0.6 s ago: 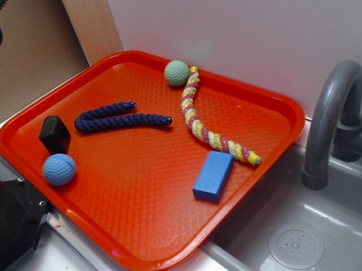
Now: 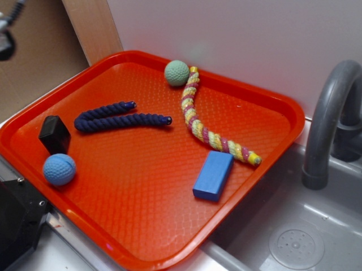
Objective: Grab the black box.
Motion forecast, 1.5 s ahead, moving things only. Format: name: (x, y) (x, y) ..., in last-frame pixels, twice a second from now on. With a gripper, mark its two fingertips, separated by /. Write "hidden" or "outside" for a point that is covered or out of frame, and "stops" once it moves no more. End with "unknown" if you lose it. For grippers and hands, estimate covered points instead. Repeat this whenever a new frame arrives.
black box: (55, 135) (55, 135) (55, 135) (63, 134)
robot's right gripper: outside/(9, 49) outside/(29, 78) (28, 127)/(63, 116) (58, 141)/(93, 137)

